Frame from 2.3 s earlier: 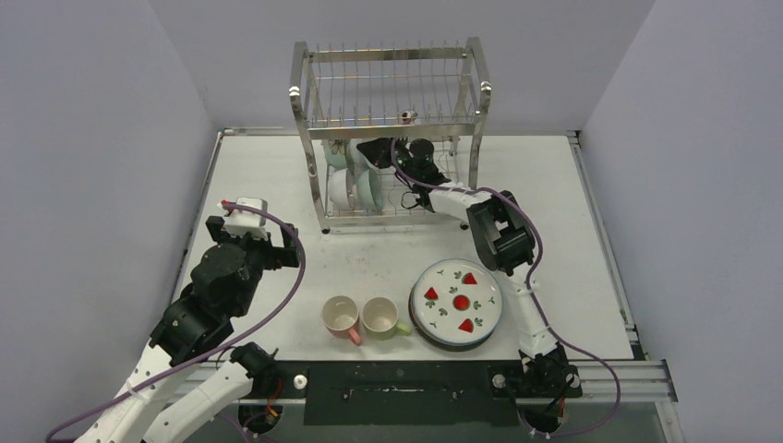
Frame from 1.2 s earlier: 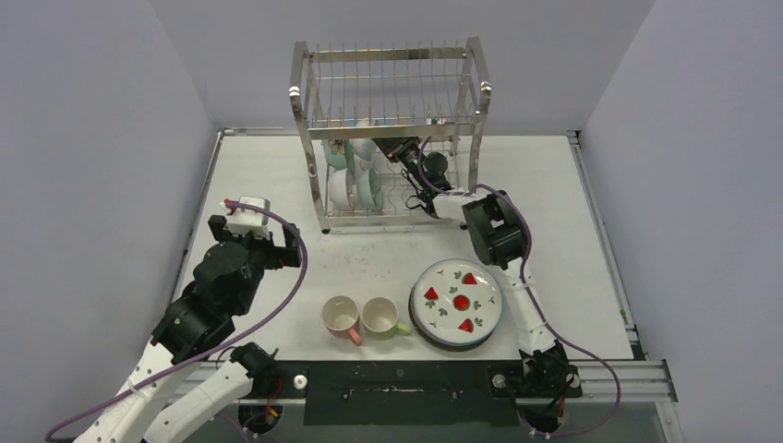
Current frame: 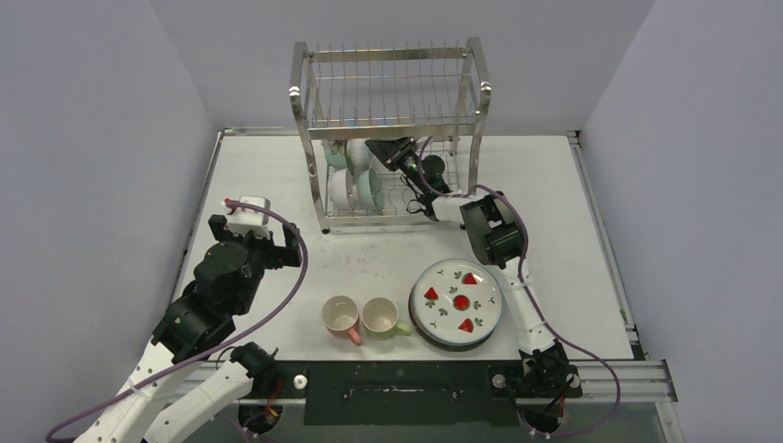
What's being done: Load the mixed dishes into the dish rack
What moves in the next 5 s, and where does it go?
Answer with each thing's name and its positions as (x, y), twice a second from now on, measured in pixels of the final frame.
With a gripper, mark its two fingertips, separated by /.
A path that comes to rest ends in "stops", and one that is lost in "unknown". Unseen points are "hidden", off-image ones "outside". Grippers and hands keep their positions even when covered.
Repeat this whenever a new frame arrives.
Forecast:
robot's left gripper: (251, 223)/(297, 228) (252, 223)/(298, 228) (253, 223)/(298, 228) (253, 223)/(299, 228) (253, 223)/(299, 228) (253, 223)/(298, 228) (255, 222)/(300, 228) (263, 222)/(307, 229) (279, 234)/(320, 240) (291, 250)/(330, 257) (293, 244)/(332, 253)
robot's right gripper: (366, 144)/(367, 144) (372, 146)/(373, 147) (370, 147)/(374, 151) (373, 141)/(381, 146) (375, 152)/(386, 157) (384, 173)/(396, 178) (396, 184)/(410, 187) (427, 198)/(451, 196) (432, 241)/(463, 239) (450, 263)/(489, 258) (483, 271)/(525, 272)

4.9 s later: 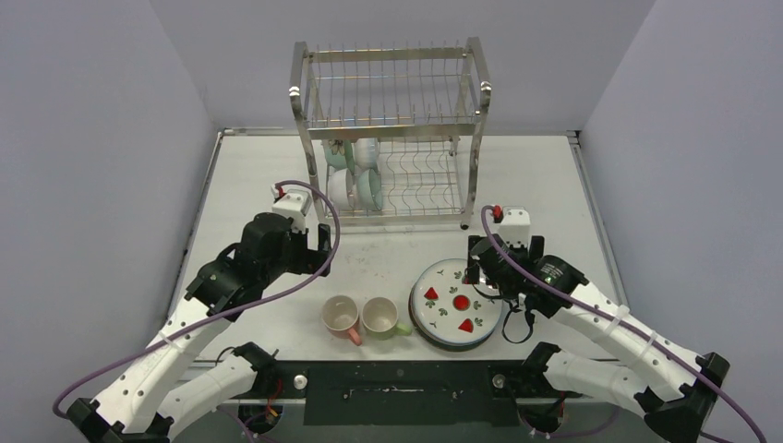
white watermelon-pattern plate: (458, 301) (455, 300) (451, 298) (449, 297) (442, 290) (427, 273) (418, 262) (416, 261) (414, 261) (411, 261) (396, 258)
brown-rimmed floral plate: (456, 303) (455, 303) (453, 303) (452, 303) (445, 296) (431, 278) (422, 267) stops
dark brown plate: (453, 308) (452, 308) (452, 308) (451, 308) (444, 301) (430, 283) (421, 272) stops
robot's left gripper: (292, 245)/(332, 253) (296, 245)/(334, 256) (300, 249)/(337, 260) (301, 249)/(338, 261) (301, 250)/(338, 261) (321, 252)/(356, 261) (350, 251)/(381, 253) (366, 251)/(385, 249) (381, 247)/(383, 246) (375, 245)/(377, 245) (356, 244)/(358, 244)
robot's right gripper: (476, 267)/(519, 267) (486, 286)/(524, 291) (474, 302)/(511, 315) (466, 302)/(497, 323) (460, 296)/(487, 320) (445, 275)/(470, 296) (432, 260)/(456, 276) (431, 264)/(456, 277) (433, 268)/(457, 281) (438, 271)/(467, 284) (436, 247)/(465, 258)

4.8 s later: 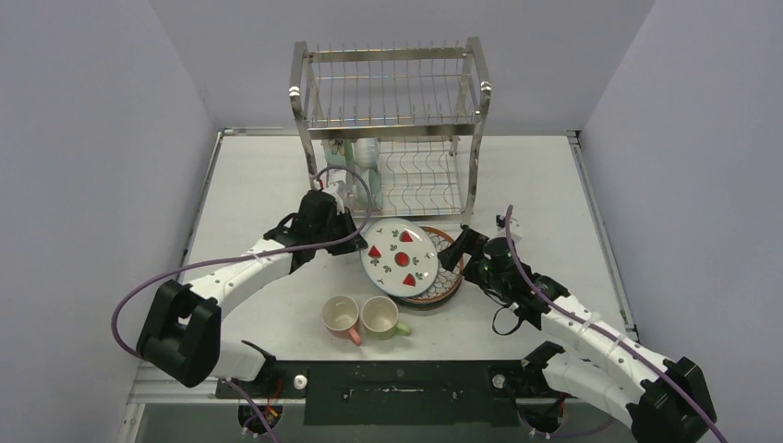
robot's right gripper: (439, 255)/(468, 267) (422, 253)/(449, 262) (411, 255)/(436, 264) (406, 256)/(422, 265) (414, 259)/(421, 265) (415, 253)/(421, 259) (420, 245)/(422, 247) (424, 238)/(426, 240) (426, 239)/(428, 239) (436, 241)/(439, 242) (436, 238)/(439, 238)

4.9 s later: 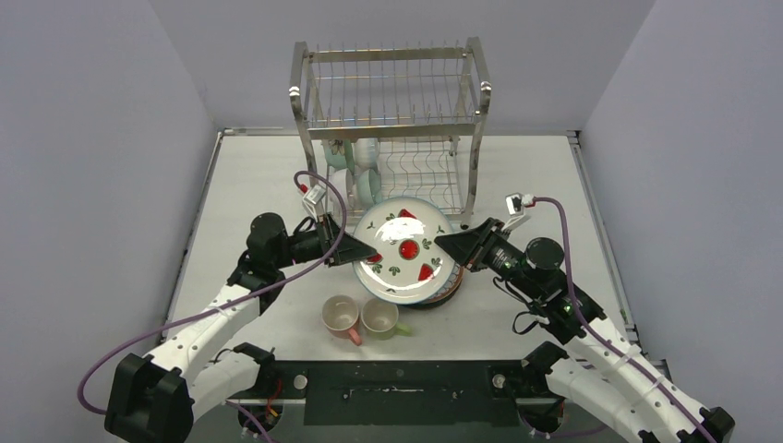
white watermelon-pattern plate: (405, 250) (404, 249) (404, 249) (402, 250) (401, 250) (400, 251) (399, 249) (405, 244) (427, 191) (444, 127) (441, 84)
robot's left gripper: (374, 251)/(376, 250) (376, 249)/(376, 248) (375, 249)/(376, 249) (372, 250)/(372, 250) (371, 250)/(371, 251) (368, 248)/(369, 249) (368, 246)/(368, 247) (360, 234)/(368, 242) (320, 217)/(347, 231) (308, 234)/(339, 249) (305, 246)/(337, 260)
robot's right gripper: (437, 238)/(439, 238) (435, 235)/(438, 235) (434, 235)/(439, 235) (431, 237)/(439, 236) (417, 253)/(423, 251) (420, 259)/(424, 256) (420, 255)/(422, 254) (427, 252)/(430, 251) (448, 204)/(453, 204) (463, 143)/(469, 144) (450, 94)/(457, 96)

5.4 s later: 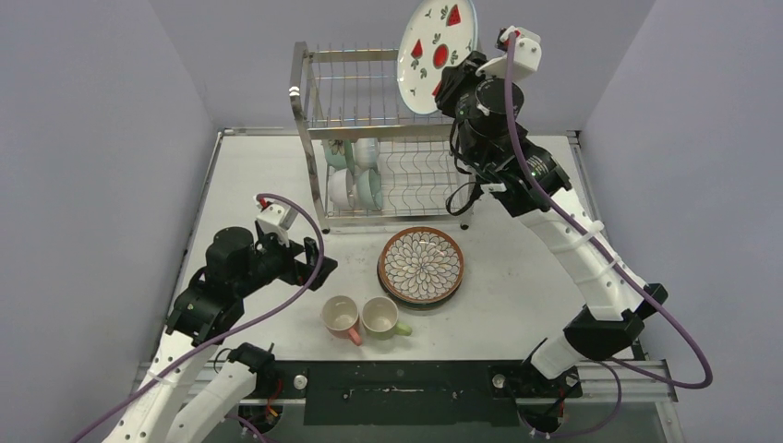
white watermelon-pattern plate: (437, 53) (451, 33) (456, 38) (453, 47) (450, 56) hidden hidden hidden (451, 62) stops
robot's right gripper: (447, 69)/(454, 72) (462, 48)/(470, 50) (470, 52)/(478, 54) (457, 59)/(465, 60) (454, 65)/(461, 65) (448, 69)/(455, 69) (445, 70)/(457, 71) (435, 67)/(470, 71) (454, 57)/(497, 66) (472, 114)/(514, 122) (469, 200)/(506, 202)

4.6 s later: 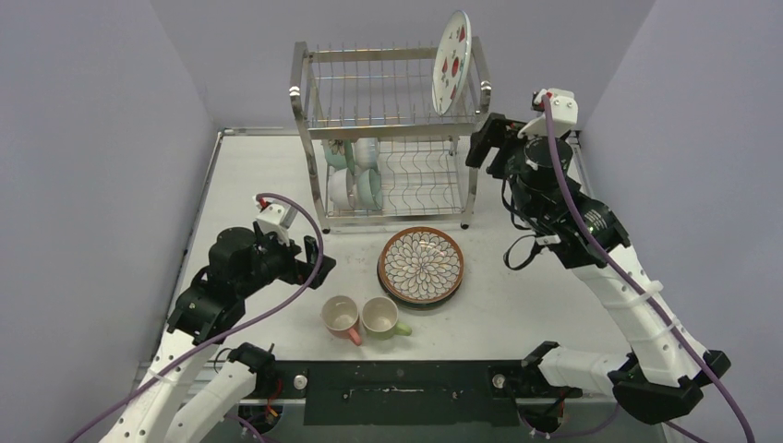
robot's left gripper: (301, 248)/(334, 260) (308, 252)/(339, 256) (339, 257)/(361, 259) (359, 257)/(373, 258) (372, 253)/(381, 254) (380, 258)/(382, 258) (383, 257)/(384, 257) (381, 257)/(383, 258) (378, 252)/(380, 252) (374, 249)/(375, 249) (371, 246)/(373, 247)
robot's right gripper: (474, 134)/(515, 141) (465, 219)/(501, 221) (456, 255)/(485, 258) (454, 270)/(475, 274) (453, 268)/(474, 273) (455, 267)/(476, 272) (457, 271)/(476, 276) (457, 270)/(472, 275) (454, 269)/(465, 272) (443, 266)/(452, 268) (440, 270)/(448, 272)

